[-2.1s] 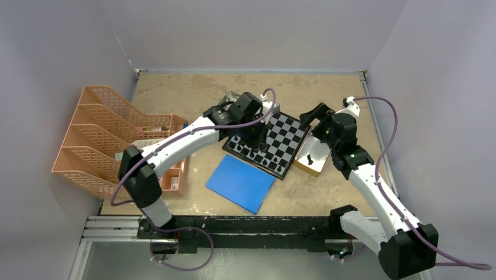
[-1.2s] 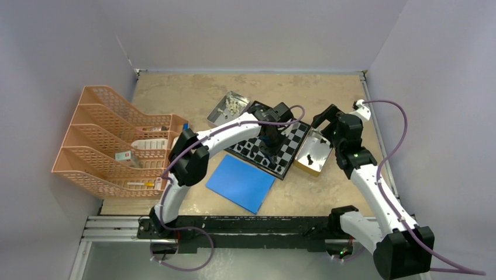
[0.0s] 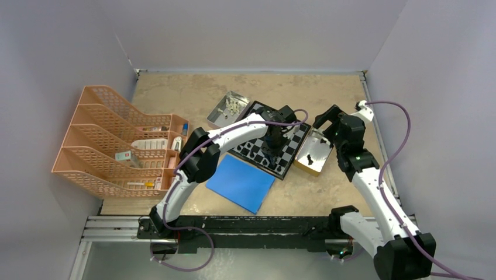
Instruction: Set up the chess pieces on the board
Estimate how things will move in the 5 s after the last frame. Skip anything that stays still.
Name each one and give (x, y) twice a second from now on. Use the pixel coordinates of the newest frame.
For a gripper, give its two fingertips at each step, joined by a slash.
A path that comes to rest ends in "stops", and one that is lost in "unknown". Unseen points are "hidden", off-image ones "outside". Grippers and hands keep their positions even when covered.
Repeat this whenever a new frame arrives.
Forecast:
robot's left gripper: (273, 163)/(274, 164) (273, 163)/(275, 164) (271, 164)/(274, 166) (272, 163)/(274, 165) (272, 163)/(274, 165) (272, 163)/(275, 165) (277, 144)/(284, 148) (235, 122)/(251, 127) (209, 137)/(225, 147) (213, 145)/(228, 155) (213, 146)/(227, 156)
robot's right gripper: (318, 117)/(336, 129) (317, 116)/(336, 128) (317, 116)/(335, 128) (317, 116)/(336, 128) (317, 116)/(336, 128) (317, 116)/(336, 128) (317, 116)/(335, 128) (312, 124)/(328, 135) (319, 130)/(323, 134) (323, 133)/(325, 139) (323, 134)/(325, 141)

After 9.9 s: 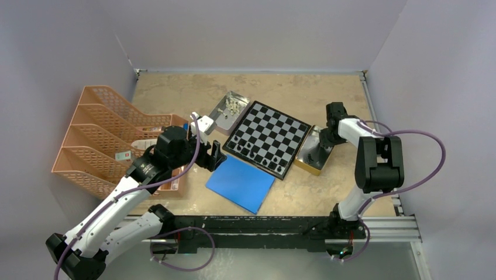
black chess pawn: hidden hidden (303, 115) (281, 124) (263, 131) (259, 132) (258, 132) (258, 131) (257, 128) (256, 124) hidden
robot's left gripper: (212, 146)/(226, 156) (213, 147)/(226, 157) (217, 152)/(231, 159) (234, 132)/(244, 137) (250, 123)/(256, 126) (258, 122)/(262, 124) (259, 125)/(263, 127) (261, 128)/(263, 129) (261, 130)/(261, 130) (256, 119)/(257, 120) (251, 130)/(252, 130)
robot's right gripper: (322, 143)/(323, 145) (329, 123)/(330, 125) (303, 109)/(305, 110) (264, 120)/(266, 119) (266, 128)/(268, 126) (260, 133)/(261, 132) (259, 134)/(259, 133) (259, 134)/(260, 132) (258, 134)/(259, 132) (265, 138)/(281, 125) (283, 134)/(302, 125)

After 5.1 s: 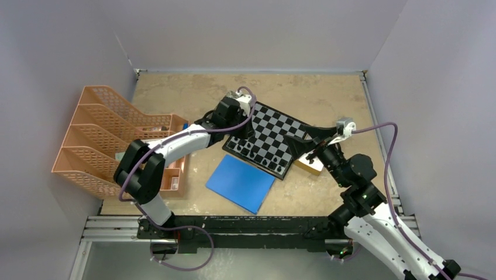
robot's left gripper: (254, 133)/(255, 133) (260, 141)/(261, 141) (259, 142)/(260, 143) (256, 145)/(258, 145) (257, 144)/(259, 145) (256, 145)/(259, 146) (258, 143)/(261, 144) (257, 144)/(259, 145) (259, 140)/(263, 142) (243, 115)/(256, 119) (220, 132)/(237, 140)
robot's right gripper: (284, 134)/(303, 126) (291, 133)/(310, 126) (293, 131)/(313, 126) (295, 130)/(315, 125) (296, 129)/(316, 125) (296, 128)/(317, 125) (296, 128)/(317, 125) (296, 128)/(317, 125) (294, 128)/(315, 125) (293, 126)/(312, 132) (305, 121)/(322, 132)

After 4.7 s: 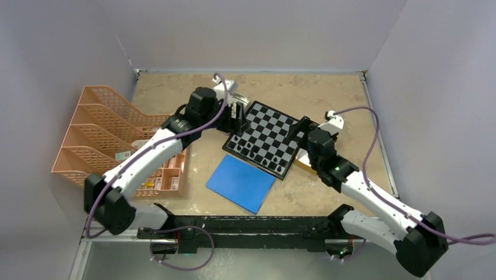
robot's left gripper: (235, 121)/(250, 125) (214, 137)/(232, 148) (211, 148)/(228, 160) (211, 148)/(228, 160) (209, 148)/(226, 159) stops
robot's right gripper: (292, 125)/(311, 134) (322, 123)/(330, 130) (317, 137)/(321, 144) (310, 150)/(315, 159) (309, 150)/(311, 152) (314, 144)/(316, 149) (309, 154)/(316, 162) (305, 155)/(309, 160) (309, 151)/(310, 152) (312, 149)/(313, 150) (306, 156)/(307, 157)

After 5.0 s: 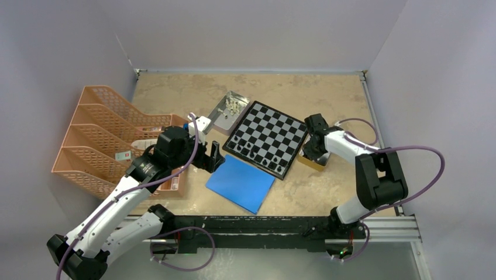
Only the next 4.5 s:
black chess pawn: hidden hidden hidden hidden (299, 119) (273, 131) (265, 133) (261, 134) (260, 134) hidden
robot's left gripper: (207, 149)/(224, 159) (207, 149)/(224, 159) (207, 149)/(224, 159) (207, 148)/(224, 159) (218, 144)/(235, 154) (246, 122)/(254, 127) (260, 125)/(265, 129) (263, 126)/(267, 131) (268, 132)/(270, 133) (270, 133)/(272, 135)
robot's right gripper: (307, 155)/(308, 157) (303, 157)/(304, 158) (312, 148)/(312, 149) (312, 143)/(313, 144) (300, 124)/(302, 124) (273, 130)/(273, 129) (267, 134)/(268, 133) (265, 136)/(266, 136) (266, 137)/(266, 136) (268, 141)/(283, 132)

